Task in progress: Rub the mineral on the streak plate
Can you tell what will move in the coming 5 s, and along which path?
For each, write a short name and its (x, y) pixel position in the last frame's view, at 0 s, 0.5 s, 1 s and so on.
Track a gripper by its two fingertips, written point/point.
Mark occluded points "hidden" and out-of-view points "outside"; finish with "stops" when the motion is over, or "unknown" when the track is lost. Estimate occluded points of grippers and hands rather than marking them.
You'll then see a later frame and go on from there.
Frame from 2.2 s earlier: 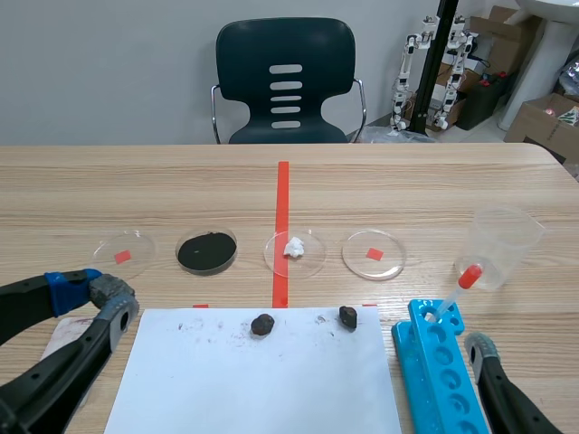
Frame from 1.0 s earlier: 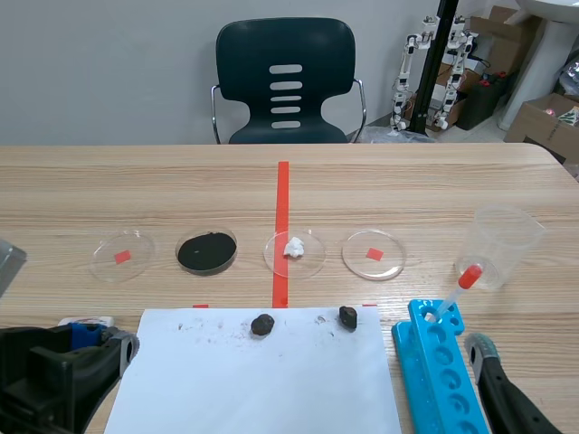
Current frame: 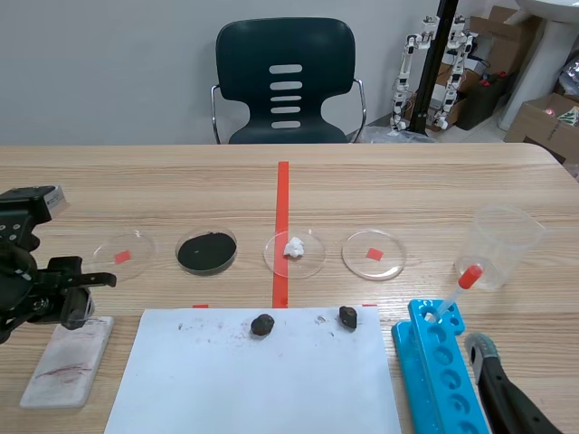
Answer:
dark grey mineral rock: (72, 316) (66, 323) (68, 327) (69, 328) (105, 321) (79, 323) (60, 326) (92, 324) (66, 326) (68, 326) (87, 324)
robot's left gripper: (76, 310)/(88, 309) (65, 316)/(77, 314) (74, 322)/(85, 320) (70, 323)/(81, 321) (106, 316)/(116, 314) (81, 319)/(92, 317) (60, 323)/(72, 322) (98, 318)/(109, 316) (61, 322)/(73, 321) (67, 322)/(79, 322) (100, 320)/(111, 318)

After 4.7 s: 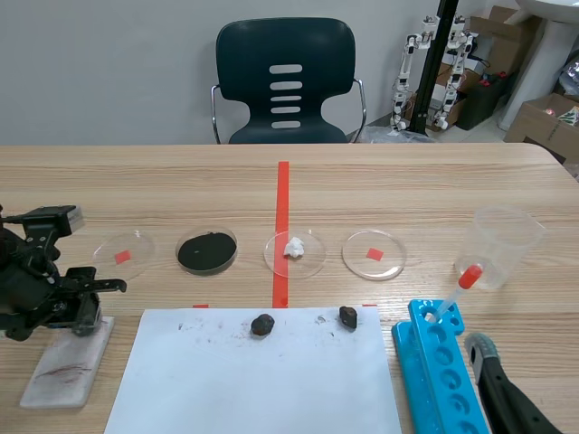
dark grey mineral rock: (82, 325) (91, 324) (57, 325) (81, 325) (102, 281) (73, 223) (72, 224) (88, 265) (105, 306) stops
robot's left gripper: (85, 320)/(96, 318) (91, 321)/(102, 320) (59, 322)/(71, 322) (85, 322)/(96, 321) (109, 279)/(119, 277) (88, 230)/(99, 229) (72, 193)/(85, 194) (98, 267)/(112, 275) (101, 301)/(115, 313) stops

